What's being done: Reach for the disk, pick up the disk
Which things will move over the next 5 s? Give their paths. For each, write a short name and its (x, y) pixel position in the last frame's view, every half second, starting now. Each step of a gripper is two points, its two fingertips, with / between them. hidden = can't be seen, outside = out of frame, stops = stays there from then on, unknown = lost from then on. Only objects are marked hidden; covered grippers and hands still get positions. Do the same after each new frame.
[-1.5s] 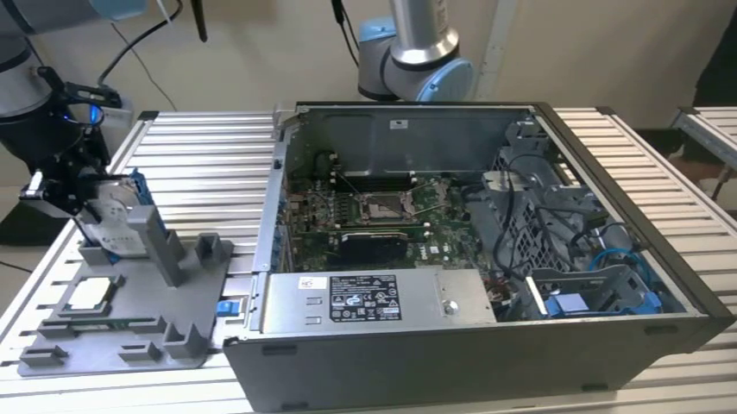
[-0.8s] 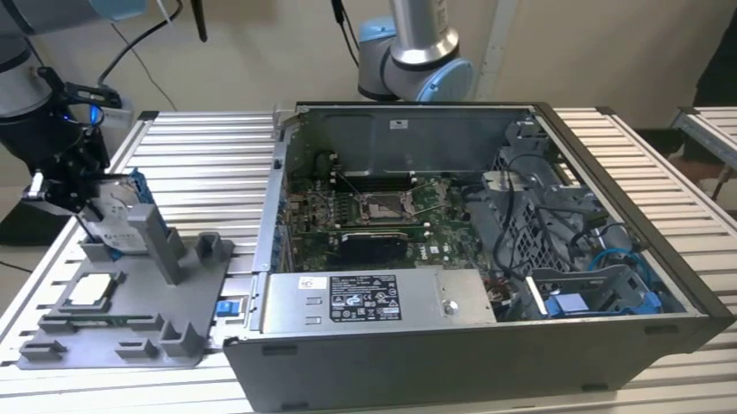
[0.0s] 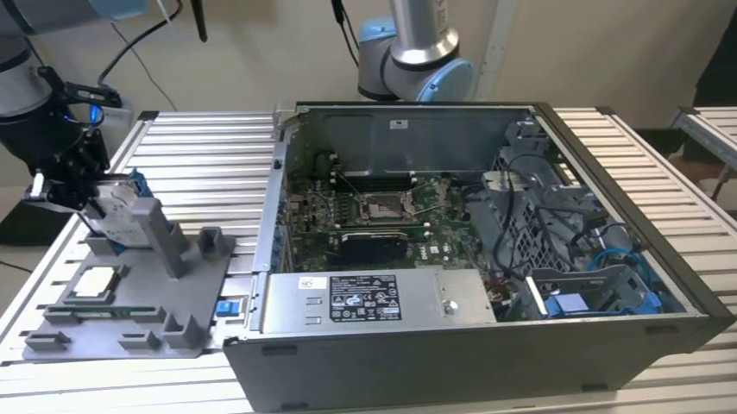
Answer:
hard disk in blue caddy: (122, 215) (122, 215) (121, 214) (121, 214) (121, 213) (118, 210) (116, 206) (112, 201) (110, 197) (108, 194) (106, 191)
gripper: (105, 222)/(105, 222) (105, 222)/(105, 222) (105, 222)/(105, 222) (105, 221)/(105, 221) (103, 219)/(103, 219) (101, 215)/(101, 215) (98, 211)/(98, 211) (96, 207)/(96, 207) (94, 203)/(94, 203) (92, 199)/(92, 199) (90, 196)/(90, 196)

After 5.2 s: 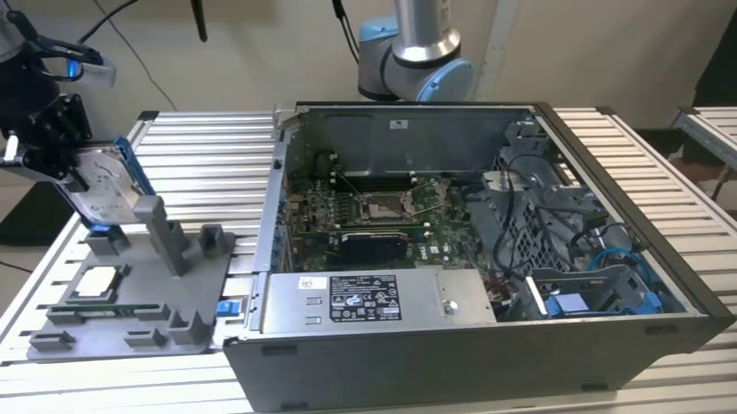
hard disk in blue caddy: (105, 190) (103, 183) (100, 178) (98, 173) (95, 168) (93, 164) (91, 159) (88, 153) (86, 148) (84, 145) (81, 141)
gripper: (89, 195)/(89, 195) (86, 191)/(86, 191) (83, 185)/(83, 185) (81, 181)/(81, 181) (78, 176)/(78, 176) (76, 173)/(76, 173) (73, 168)/(73, 168) (70, 163)/(70, 163) (68, 159)/(68, 159) (66, 156)/(66, 156) (64, 152)/(64, 152)

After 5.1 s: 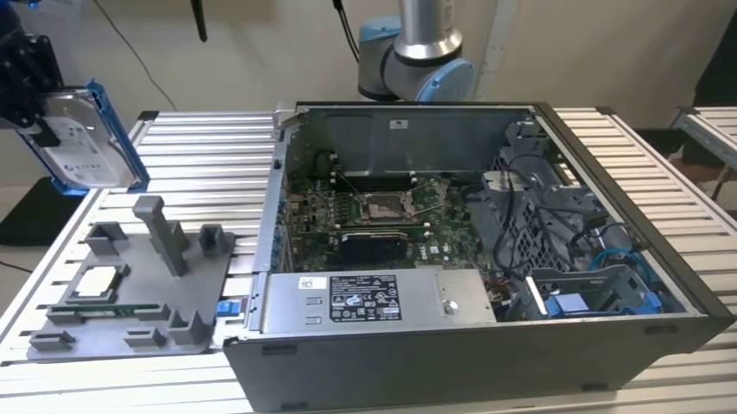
hard disk in blue caddy: (81, 140) (78, 135) (69, 118) (56, 96) (51, 87) (48, 81) (46, 77) (46, 77) (49, 77) (55, 77) (60, 76)
gripper: (64, 152)/(64, 152) (60, 146)/(60, 146) (45, 121)/(45, 121) (38, 108)/(38, 108) (34, 101)/(34, 101) (30, 95)/(30, 95) (28, 91)/(28, 91) (28, 91)/(28, 91) (31, 91)/(31, 91) (39, 91)/(39, 91) (44, 91)/(44, 91)

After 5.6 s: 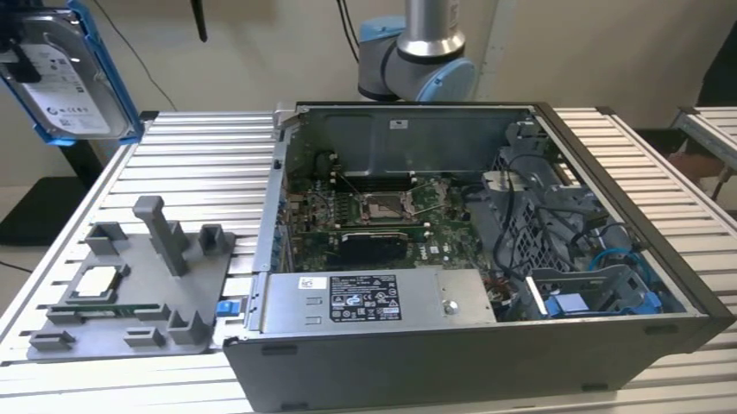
hard disk in blue caddy: (67, 76) (71, 76) (76, 76) (79, 76) (83, 76) (86, 76) (92, 76) (99, 76) (107, 76) (116, 76) (124, 76)
gripper: (50, 91)/(50, 91) (56, 90)/(56, 90) (60, 90)/(60, 90) (64, 90)/(64, 90) (68, 90)/(68, 90) (72, 90)/(72, 90) (77, 90)/(77, 90) (87, 90)/(87, 90) (97, 89)/(97, 89) (106, 89)/(106, 89) (115, 89)/(115, 89)

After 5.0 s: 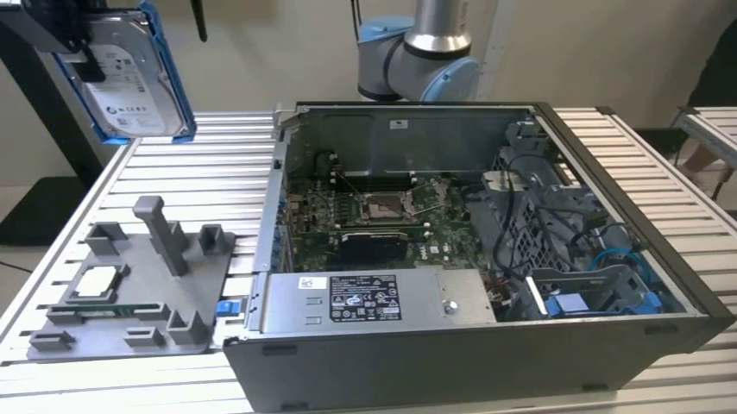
hard disk in blue caddy: (124, 76) (132, 76) (141, 76) (158, 76) (174, 76) (190, 76) (205, 76) (219, 76) (230, 76) (246, 76) (260, 77)
gripper: (115, 89)/(115, 89) (124, 88)/(124, 88) (133, 88)/(133, 88) (144, 88)/(144, 88) (162, 87)/(162, 87) (184, 87)/(184, 87) (202, 86)/(202, 86) (218, 87)/(218, 87) (233, 87)/(233, 87) (247, 87)/(247, 87) (261, 88)/(261, 88)

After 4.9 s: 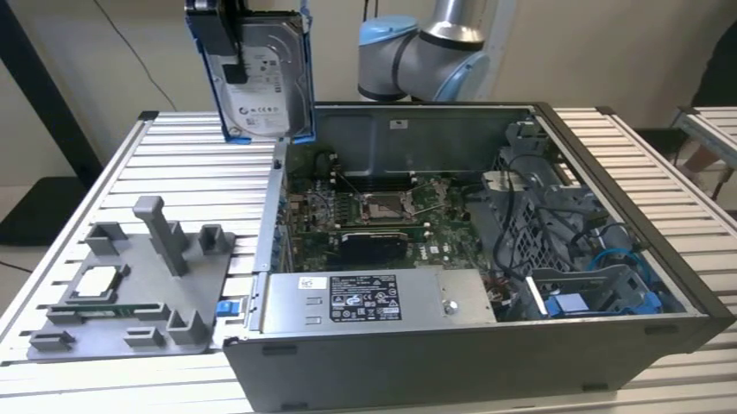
hard disk in blue caddy: (259, 77) (265, 77) (277, 77) (293, 77) (309, 77) (326, 78) (343, 78) (358, 78) (365, 78) stops
gripper: (260, 88)/(260, 88) (267, 88)/(267, 88) (278, 88)/(278, 88) (296, 87)/(296, 87) (312, 87)/(312, 87) (329, 87)/(329, 87) (345, 88)/(345, 88) (358, 88)/(358, 88) (364, 88)/(364, 88) stops

